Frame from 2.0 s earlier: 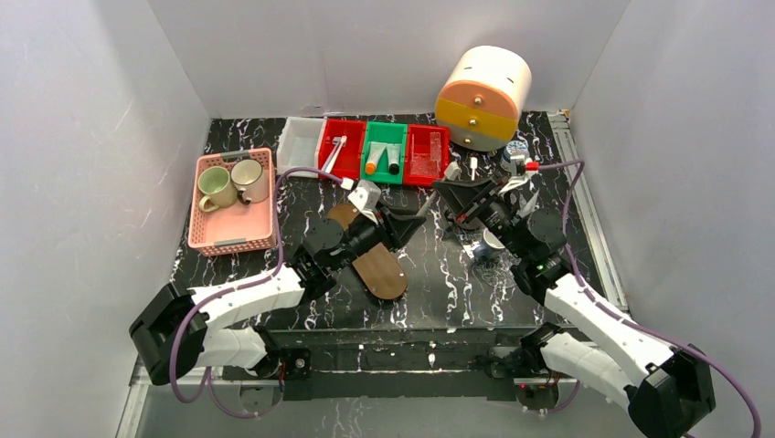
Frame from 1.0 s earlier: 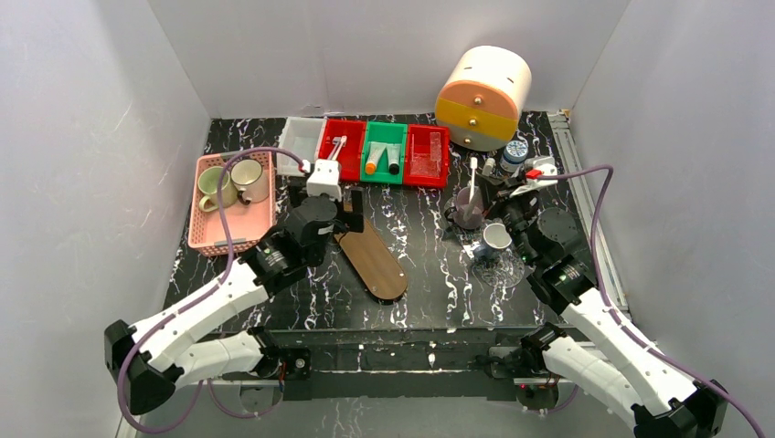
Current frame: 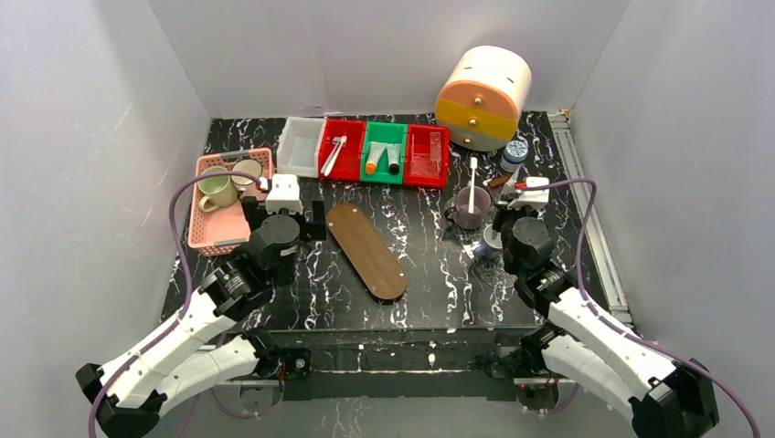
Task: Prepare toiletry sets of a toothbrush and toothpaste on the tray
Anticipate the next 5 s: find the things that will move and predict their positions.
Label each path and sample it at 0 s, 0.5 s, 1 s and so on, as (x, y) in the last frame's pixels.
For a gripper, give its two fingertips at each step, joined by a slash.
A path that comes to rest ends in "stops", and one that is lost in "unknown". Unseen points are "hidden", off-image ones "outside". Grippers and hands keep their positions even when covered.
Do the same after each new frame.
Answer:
white mug: (249, 180) (249, 180) (249, 180) (249, 180) (249, 180) hidden (251, 180) (251, 180) (251, 180) (250, 176) (256, 165)
robot's left gripper: (271, 205)/(315, 206) (264, 205)/(307, 203) (265, 204)/(308, 201) (260, 204)/(302, 198) (251, 207)/(288, 193) (233, 198)/(265, 177) (226, 194)/(242, 177) (230, 188)/(239, 178) (238, 186)/(240, 185) (231, 183)/(232, 182) (234, 171)/(235, 170)
robot's right gripper: (506, 194)/(506, 194) (502, 202)/(502, 202) (494, 209)/(501, 209) (486, 203)/(509, 203) (492, 195)/(528, 197) (509, 200)/(543, 202) (509, 203)/(544, 204) (506, 203)/(541, 204) stops

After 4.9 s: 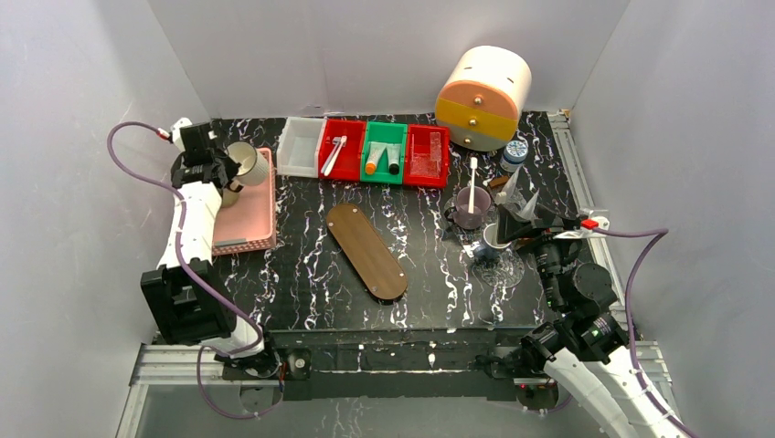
white mug: (248, 163) (311, 174) (335, 194) (343, 209) stops
robot's left gripper: (229, 170)/(230, 169) (290, 175)/(292, 174) (316, 192)/(318, 191) (326, 209)/(328, 208) (328, 212)/(329, 212) (329, 211)/(331, 210) (328, 210)/(330, 210) (327, 210)/(329, 210) (326, 210)/(329, 209) (320, 211)/(331, 209) (301, 202)/(329, 194)
robot's right gripper: (500, 203)/(535, 204) (500, 203)/(535, 203) (500, 203)/(535, 203) (499, 203)/(534, 203) (499, 203)/(534, 203) (499, 203)/(534, 203) (499, 203)/(534, 203) (499, 203)/(534, 203) (498, 203)/(533, 203) (494, 204)/(529, 203) (478, 195)/(514, 191)

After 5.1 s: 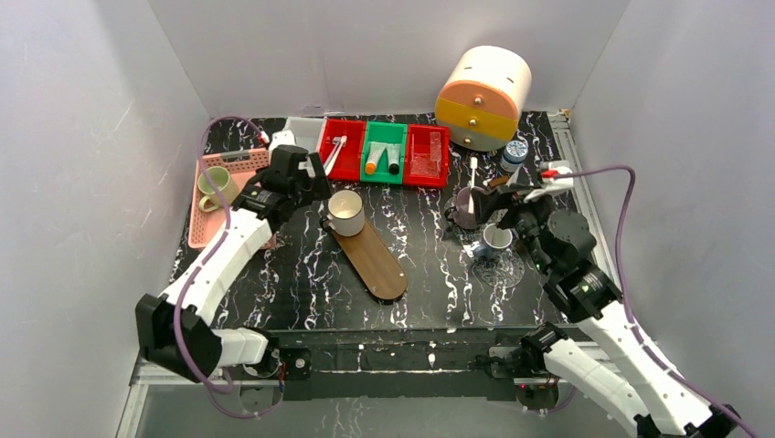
clear plastic holder: (426, 154) (426, 154) (426, 154) (426, 154) (426, 154) (426, 154) (426, 150) (422, 155) (423, 159) (415, 176) (407, 193)
robot's left gripper: (289, 197)/(323, 187) (275, 202)/(314, 197) (275, 207)/(314, 203) (277, 208)/(316, 205) (278, 207)/(317, 205) (279, 206)/(318, 203) (279, 205)/(318, 203) (279, 207)/(318, 204) (282, 200)/(320, 192) (307, 194)/(338, 182) (344, 183)/(366, 174)
robot's right gripper: (472, 188)/(508, 184) (438, 164)/(473, 159) (432, 155)/(461, 154) (428, 150)/(450, 150) (429, 151)/(443, 151) (431, 153)/(442, 153) (430, 143)/(441, 140) (420, 152)/(430, 145) (421, 166)/(430, 156) (410, 193)/(416, 183) (404, 211)/(408, 204)

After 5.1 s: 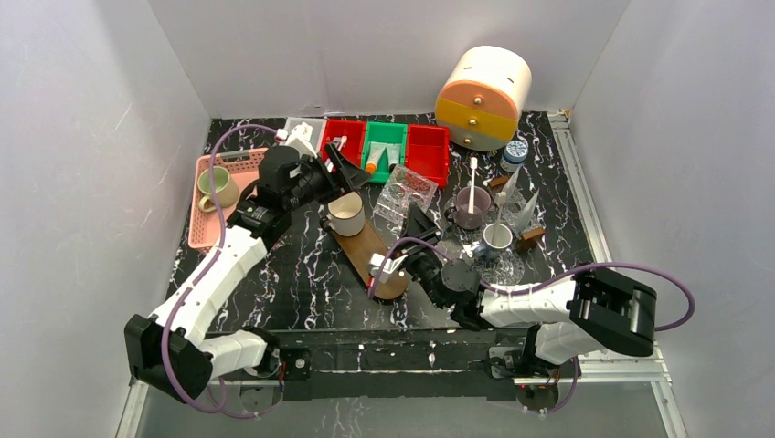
clear plastic holder: (404, 197) (404, 198) (403, 199) (401, 202) (397, 209) (393, 214) (389, 224) (386, 234) (384, 240) (379, 245) (369, 250)
robot's left gripper: (353, 184)/(371, 176) (377, 188)/(387, 182) (391, 194)/(394, 192) (393, 196)/(394, 195) (391, 202)/(392, 201) (388, 215)/(389, 214) (386, 224)/(386, 223) (386, 229)/(387, 229) (377, 231)/(379, 231) (307, 212)/(334, 209) (251, 217)/(292, 209)
robot's right gripper: (405, 210)/(409, 203) (403, 213)/(406, 206) (401, 215)/(404, 208) (401, 220)/(405, 210) (395, 246)/(412, 214) (400, 255)/(422, 218) (404, 224)/(427, 199) (400, 224)/(415, 208) (401, 228)/(403, 225) (400, 232)/(403, 230) (389, 238)/(392, 236)

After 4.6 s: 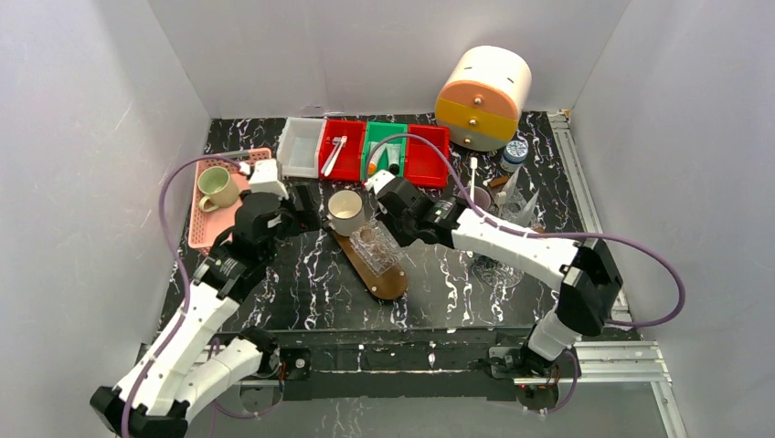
robot's left gripper: (282, 208)/(317, 204) (248, 218)/(289, 209) (247, 218)/(288, 209) (246, 218)/(288, 209) (245, 218)/(287, 208) (245, 218)/(286, 208) (246, 218)/(287, 208) (246, 218)/(287, 208) (246, 218)/(287, 208) (245, 220)/(284, 209) (223, 213)/(256, 192)
robot's right gripper: (396, 234)/(399, 232) (388, 239)/(391, 237) (382, 233)/(385, 231) (384, 231)/(387, 229) (379, 234)/(381, 231) (381, 231)/(384, 229) (380, 231)/(385, 228) (378, 232)/(382, 229) (370, 230)/(384, 220) (387, 220)/(418, 203) (413, 214)/(448, 199)

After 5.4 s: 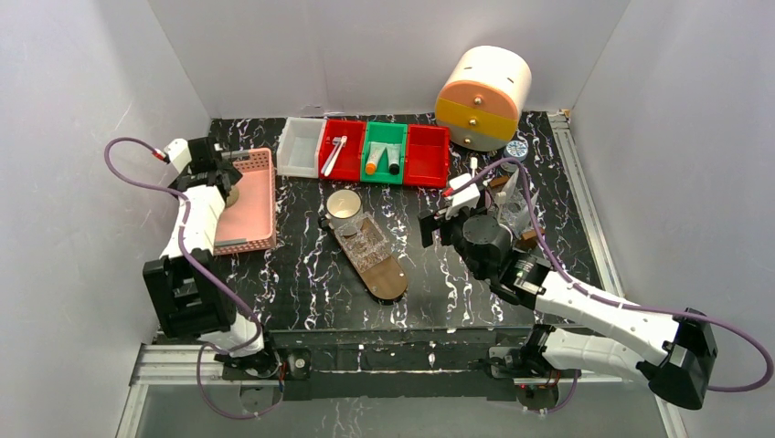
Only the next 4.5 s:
green mug: (217, 189) (218, 189) (220, 189) (221, 188) (222, 188) (227, 188) (252, 178) (278, 169) (325, 197) (368, 223)
robot's left gripper: (200, 206)/(224, 181) (197, 201)/(210, 186) (203, 197)/(211, 188) (210, 195)/(218, 186) (212, 200)/(217, 193) (217, 198)/(219, 195) (232, 176)/(235, 174) (263, 175)/(267, 173) (321, 203)/(325, 202) (349, 221)/(353, 221)

